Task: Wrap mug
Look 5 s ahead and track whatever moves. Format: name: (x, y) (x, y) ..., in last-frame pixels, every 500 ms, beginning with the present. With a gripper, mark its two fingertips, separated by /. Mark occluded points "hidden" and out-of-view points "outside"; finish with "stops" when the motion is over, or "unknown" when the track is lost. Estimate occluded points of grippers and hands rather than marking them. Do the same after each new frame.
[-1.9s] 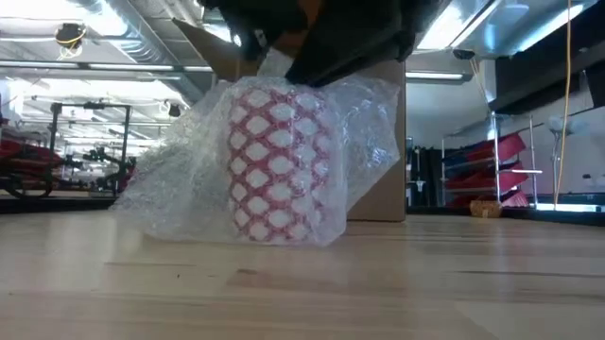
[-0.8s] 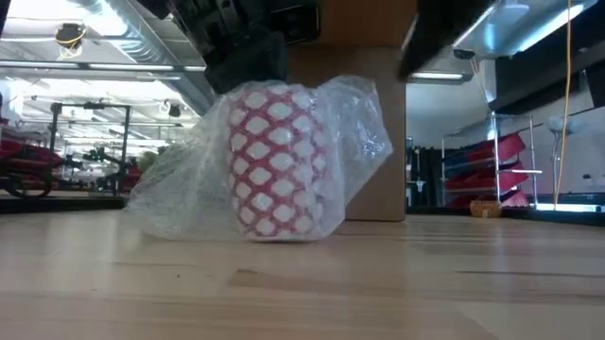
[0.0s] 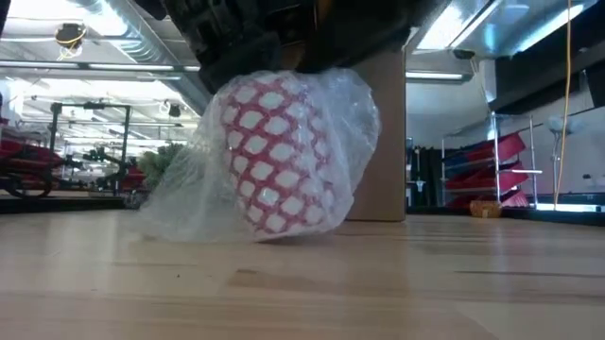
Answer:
clear bubble wrap: (262, 161) (255, 164) (251, 166) (253, 167) (253, 167) (253, 167) (258, 165) (270, 160) hidden hidden hidden
left gripper: (257, 96)/(241, 98) (277, 99)/(259, 99) (285, 102)/(266, 101) (273, 107)/(256, 104) (263, 105)/(244, 102) (243, 85)/(217, 82) (218, 59)/(186, 63) (186, 26)/(149, 44) (162, 11)/(127, 30) (143, 5)/(112, 19) (139, 13)/(115, 17)
right gripper: (291, 80)/(305, 83) (296, 90)/(309, 92) (297, 95)/(311, 97) (293, 95)/(307, 97) (291, 97)/(308, 96) (275, 99)/(300, 94) (265, 119)/(295, 108) (262, 167)/(296, 146) outside outside outside

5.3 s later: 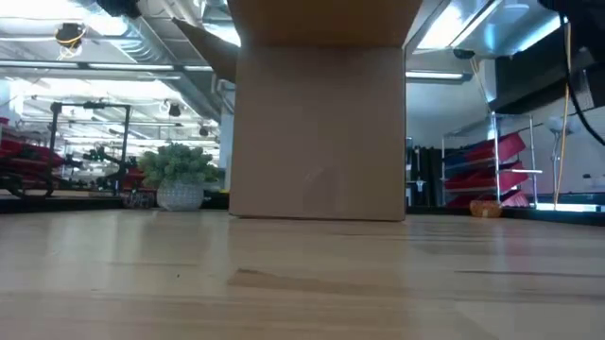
brown cardboard box: (318, 118) (313, 117) (309, 115) stops
left gripper: (137, 17)/(116, 16) (139, 14)/(124, 26) (141, 12)/(131, 36) (142, 11)/(135, 39) (147, 10)/(142, 33) (164, 26)/(149, 51) (182, 53)/(152, 77) (177, 69)/(145, 99) (155, 59)/(131, 108) (151, 66)/(127, 115) (148, 70)/(124, 119)
right gripper: outside outside outside outside outside outside (475, 42)/(500, 84) (482, 65)/(508, 113) (479, 80)/(506, 129) (476, 85)/(508, 131) (477, 86)/(510, 131)

